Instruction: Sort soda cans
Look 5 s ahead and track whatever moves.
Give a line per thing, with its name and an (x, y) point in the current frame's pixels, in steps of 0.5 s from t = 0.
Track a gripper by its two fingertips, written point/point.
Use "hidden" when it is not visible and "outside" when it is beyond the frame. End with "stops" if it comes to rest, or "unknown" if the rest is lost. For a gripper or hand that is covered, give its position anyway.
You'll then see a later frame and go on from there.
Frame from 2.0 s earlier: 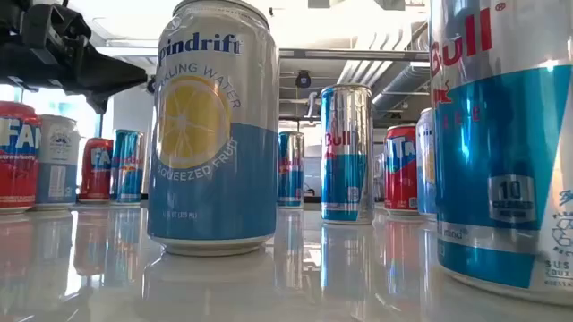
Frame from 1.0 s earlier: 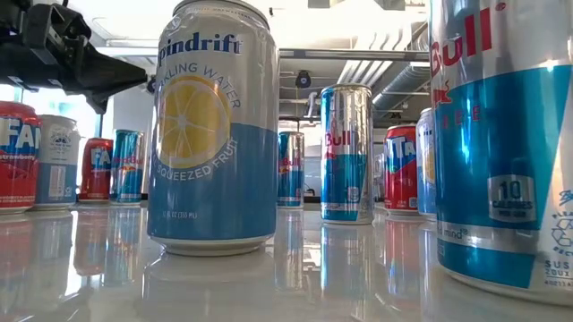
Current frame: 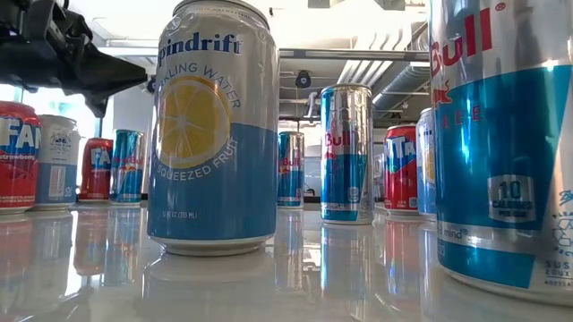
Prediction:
robot's left gripper: (147, 78)/(146, 74) outside (219, 7)/(221, 3) outside (265, 40)/(262, 14) (235, 57)/(227, 37) (223, 54)/(186, 32) (220, 73)/(175, 46) (251, 101)/(200, 87) (259, 73)/(205, 55) (255, 98)/(216, 89)

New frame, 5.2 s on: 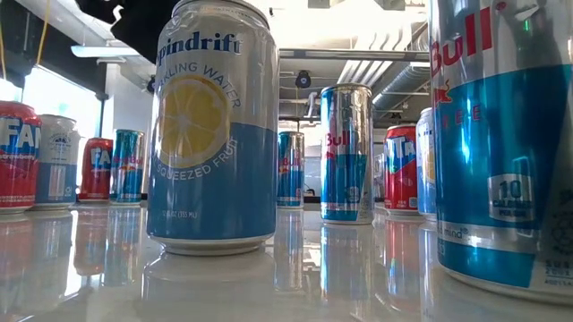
robot's left gripper: (249, 111)/(210, 102) (253, 121)/(224, 112) (255, 114)/(233, 104) (258, 44)/(249, 25) outside outside outside outside outside outside (96, 62)/(119, 63)

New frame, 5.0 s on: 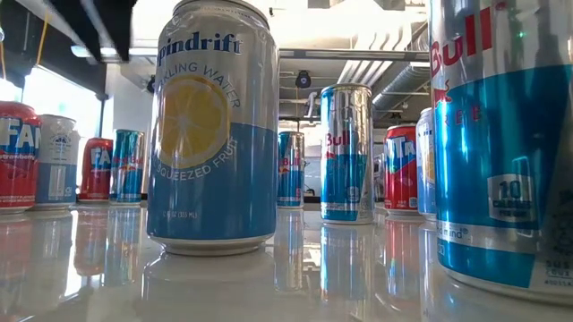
red Fanta can: (9, 157) (9, 157) (9, 157) (13, 145) (18, 127) hidden hidden hidden (4, 116) stops
clear plastic bin: hidden hidden hidden hidden hidden hidden hidden (7, 125) (18, 128) (25, 131) (24, 131)
robot's left gripper: (96, 62)/(119, 63) outside/(37, 68) outside/(29, 115) outside/(27, 136) outside/(12, 6) outside outside outside outside outside outside

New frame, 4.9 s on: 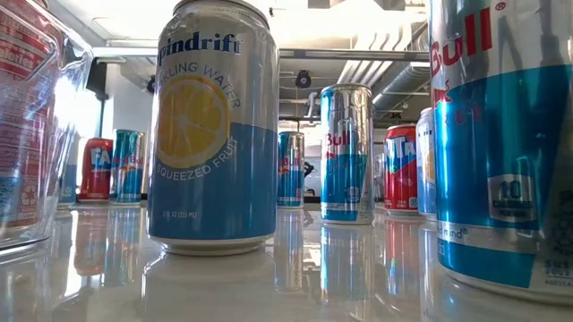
red Fanta can: (3, 116) (2, 116) (16, 118) (20, 119) (25, 120) stops
clear plastic bin: (24, 131) (23, 131) (34, 131) (36, 132) (39, 132) stops
robot's left gripper: outside outside outside outside outside outside outside outside outside (168, 71)/(182, 69) (120, 101)/(125, 106)

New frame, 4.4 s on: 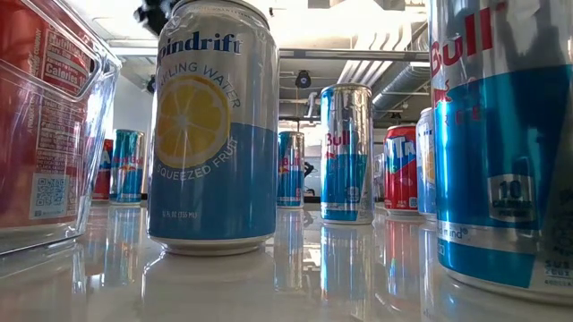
red Fanta can: (97, 170) (97, 170) (97, 170) (97, 170) (97, 170) (98, 157) (127, 93) (155, 29) (152, 0) hidden hidden
robot's left gripper: (180, 60)/(196, 54) (129, 94)/(134, 98) (94, 124)/(88, 126) (98, 151)/(89, 157) (93, 156)/(85, 162) (88, 140)/(81, 143) (119, 89)/(118, 93) (158, 50)/(157, 37) outside outside outside

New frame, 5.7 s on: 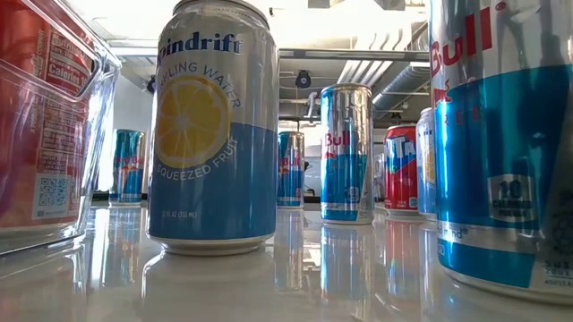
red Fanta can: (29, 120) (38, 120) (48, 120) stops
red Fanta can: (405, 170) (405, 170) (405, 170) (405, 170) (405, 170) (405, 170) (405, 170) (405, 170) (379, 150) (347, 125) (321, 105)
clear plastic bin: (42, 132) (49, 132) (55, 132) stops
robot's left gripper: outside outside outside outside outside (271, 26)/outside (269, 35)/(285, 0) (268, 40)/(284, 8) (264, 54)/(281, 24) (261, 52)/(279, 22) (205, 10)/outside
robot's right gripper: (475, 81)/(456, 92) (475, 81)/(456, 92) (475, 81)/(456, 92) (475, 81)/(456, 92) (475, 81)/(456, 92) (475, 80)/(456, 92) (466, 7)/(452, 29) (408, 84)/(402, 93) (397, 143)/(392, 150) (394, 160)/(389, 164) (296, 90)/(297, 103)

